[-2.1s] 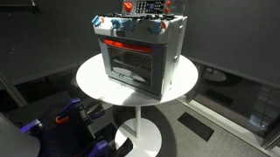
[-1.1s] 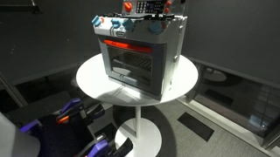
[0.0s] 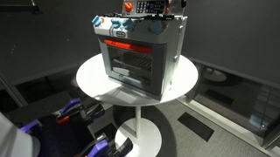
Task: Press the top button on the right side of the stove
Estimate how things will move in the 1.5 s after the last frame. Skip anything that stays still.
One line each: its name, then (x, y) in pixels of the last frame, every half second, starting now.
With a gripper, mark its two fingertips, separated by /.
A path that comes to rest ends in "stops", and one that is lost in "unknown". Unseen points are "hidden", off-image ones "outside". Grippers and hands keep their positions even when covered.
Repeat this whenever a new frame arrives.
black robot gripper: (182, 7)/(185, 7) (175, 6)/(177, 6) outside outside

